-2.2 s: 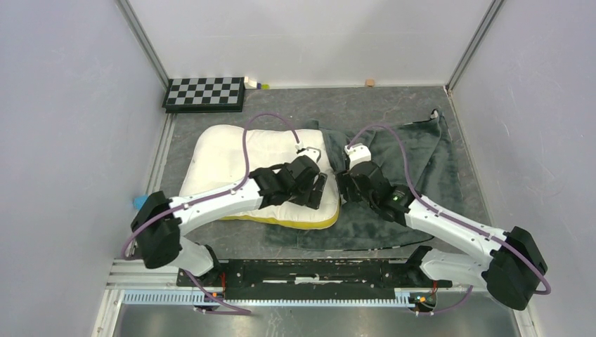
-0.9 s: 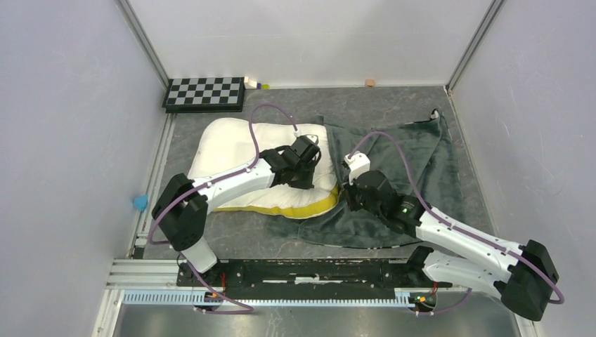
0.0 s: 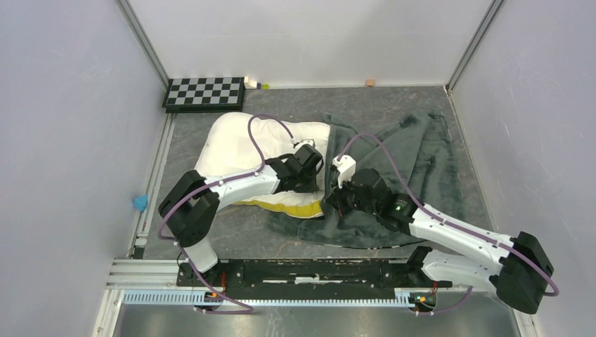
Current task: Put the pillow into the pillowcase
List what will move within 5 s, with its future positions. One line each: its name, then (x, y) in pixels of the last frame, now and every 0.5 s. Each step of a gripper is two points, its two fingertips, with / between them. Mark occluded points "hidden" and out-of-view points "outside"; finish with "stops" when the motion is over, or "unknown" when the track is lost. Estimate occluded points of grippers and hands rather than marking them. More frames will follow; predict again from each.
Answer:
robot's left gripper: (314, 188)/(314, 188) (314, 187)/(314, 187) (299, 176)/(318, 175) (284, 151)/(310, 147) (291, 151)/(315, 148) (294, 150)/(319, 147) (296, 148)/(320, 145) (297, 145)/(321, 142) (299, 150)/(321, 147) (303, 152)/(314, 150) (308, 151)/(309, 151)
robot's right gripper: (325, 201)/(325, 201) (331, 203)/(335, 201) (331, 173)/(352, 166) (331, 164)/(351, 157) (333, 163)/(354, 157) (335, 160)/(355, 155) (331, 159)/(351, 153) (325, 143)/(345, 138) (328, 141)/(348, 137) (331, 142)/(347, 139) (333, 140)/(347, 137)

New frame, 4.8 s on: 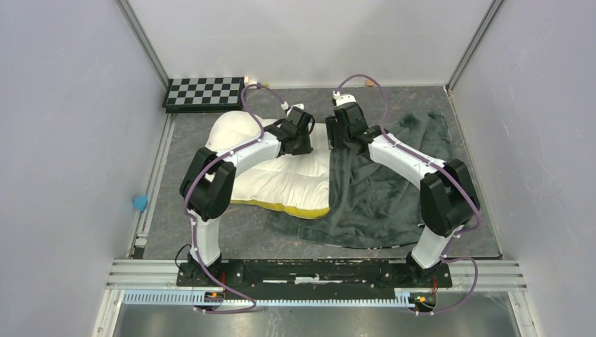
white pillow with yellow edge: (268, 167) (268, 167) (268, 167) (266, 167) (271, 163) (274, 162) (273, 162) (274, 162) (276, 161) (279, 163) (280, 166)
robot's left gripper: (306, 151)/(311, 151) (308, 152)/(309, 152) (308, 152)/(309, 152) (307, 154)/(308, 154) (311, 151)/(312, 151) (308, 144)/(317, 140) (297, 174)/(319, 173) (309, 189)/(313, 189) (315, 187)/(315, 187) (321, 182)/(321, 182) (285, 155)/(307, 146)
robot's right gripper: (332, 141)/(347, 138) (331, 134)/(347, 130) (330, 134)/(345, 130) (331, 120)/(331, 120) (313, 132)/(313, 132) (321, 155)/(333, 151) (336, 185)/(348, 181) (343, 192)/(351, 189) (319, 168)/(319, 168) (331, 195)/(331, 195) (321, 184)/(333, 178)

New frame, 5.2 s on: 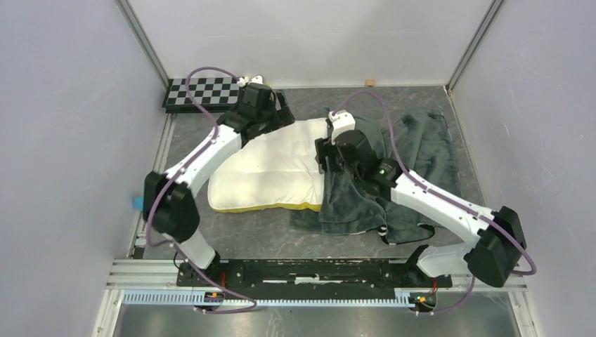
white pillow with yellow edge: (280, 167) (282, 170) (285, 185) (287, 194) (288, 194) (291, 191) (294, 189) (297, 188) (302, 182) (307, 173) (308, 172)
robot's left gripper: (271, 128)/(294, 119) (286, 155)/(286, 155) (289, 171)/(289, 171) (292, 170)/(292, 170) (294, 157)/(294, 157) (297, 163)/(297, 163) (284, 169)/(307, 163) (298, 184)/(299, 184) (302, 178)/(302, 178) (298, 165)/(298, 165) (299, 168)/(299, 168)
robot's right gripper: (317, 157)/(337, 151) (317, 130)/(338, 123) (326, 135)/(335, 132) (311, 129)/(311, 129) (305, 132)/(305, 132) (302, 137)/(315, 131) (338, 174)/(361, 165) (341, 175)/(346, 172) (315, 171)/(319, 168) (337, 203)/(359, 194) (336, 212)/(359, 204)

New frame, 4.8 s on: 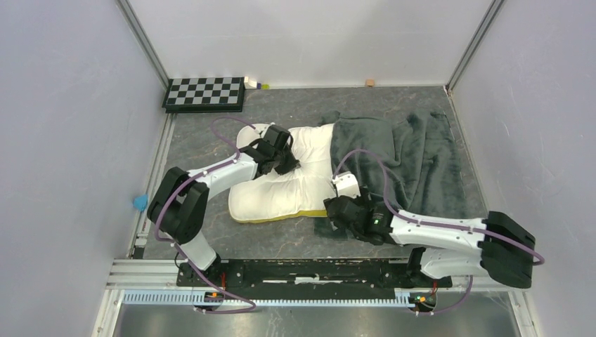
white pillow with yellow edge: (307, 171) (308, 172) (310, 172) (311, 172) (311, 172) (311, 172) (313, 175) (315, 178) (315, 180) (314, 185) (319, 201)
robot's left gripper: (299, 165)/(299, 165) (286, 174)/(309, 168) (276, 195)/(296, 194) (287, 194)/(289, 193) (288, 193)/(289, 193) (288, 193)/(289, 193) (292, 194)/(292, 194) (295, 193)/(295, 193) (295, 197)/(295, 197) (295, 199)/(295, 199) (315, 203)/(315, 203)
robot's right gripper: (335, 214)/(358, 205) (340, 205)/(355, 199) (337, 207)/(357, 200) (337, 216)/(356, 210) (328, 209)/(347, 203) (342, 210)/(356, 206) (325, 199)/(325, 199) (338, 209)/(350, 205) (351, 215)/(362, 212) (334, 204)/(334, 204) (313, 158)/(313, 158)

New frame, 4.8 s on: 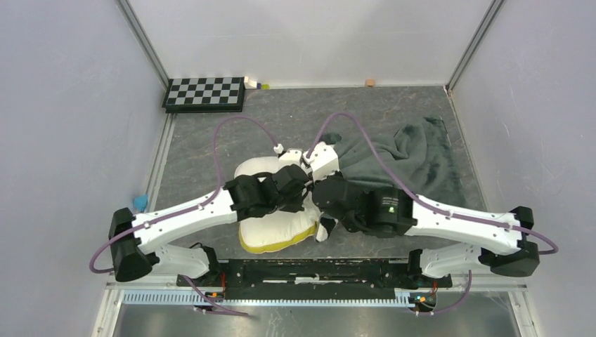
white pillow with yellow edge: (312, 193) (335, 219) (331, 217) (329, 215) (326, 205) (315, 188) (307, 177) (307, 177) (307, 177) (302, 176) (302, 174)
grey and zebra-striped pillowcase: (391, 175) (375, 161) (373, 166) (374, 166) (373, 159) (369, 154) (367, 152) (367, 152) (367, 152) (366, 151) (361, 156)
robot's left gripper: (303, 201)/(303, 201) (294, 170)/(306, 169) (259, 185)/(285, 181) (253, 222)/(277, 214) (272, 206)/(272, 206) (273, 163)/(273, 163) (254, 144)/(274, 135) (305, 165)/(326, 164) (334, 185)/(343, 186) (328, 181)/(328, 181) (293, 175)/(313, 174)
robot's right gripper: (314, 181)/(314, 181) (309, 129)/(309, 129) (298, 137)/(306, 134) (307, 151)/(330, 138) (318, 169)/(325, 164) (284, 159)/(284, 159) (289, 153)/(313, 139) (361, 175)/(385, 170) (377, 186)/(381, 185) (420, 121)/(420, 121) (401, 105)/(429, 105)

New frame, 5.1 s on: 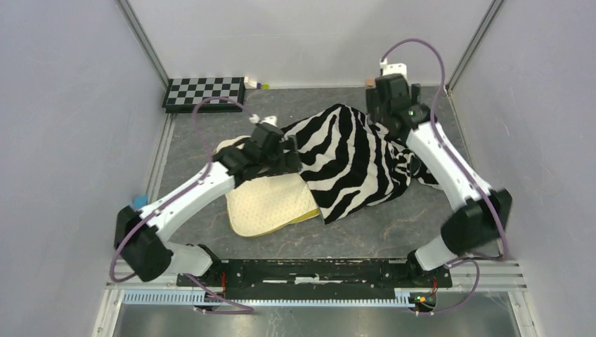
white pillow with yellow edge: (303, 173) (303, 173) (304, 173) (307, 171) (309, 168) (310, 167) (311, 167) (312, 168) (313, 168) (318, 167) (320, 162)
grey and zebra-striped pillowcase: (359, 158) (360, 157) (360, 155) (357, 154) (361, 154) (361, 154) (361, 153) (361, 153) (361, 153) (358, 152) (355, 142)
robot's left gripper: (275, 169)/(301, 166) (221, 202)/(246, 191) (241, 205)/(250, 201) (267, 200)/(267, 200) (270, 199)/(270, 199) (271, 199)/(271, 199) (283, 199)/(283, 199) (248, 194)/(268, 179) (254, 181)/(261, 175) (273, 172)/(273, 172) (263, 174)/(279, 162)
robot's right gripper: (379, 114)/(409, 112) (318, 207)/(342, 193) (327, 198)/(329, 198) (284, 194)/(284, 194) (302, 193)/(325, 178) (320, 175)/(323, 172) (302, 172)/(302, 172) (289, 157)/(312, 142) (287, 146)/(304, 134) (273, 130)/(273, 130) (277, 138)/(299, 127)

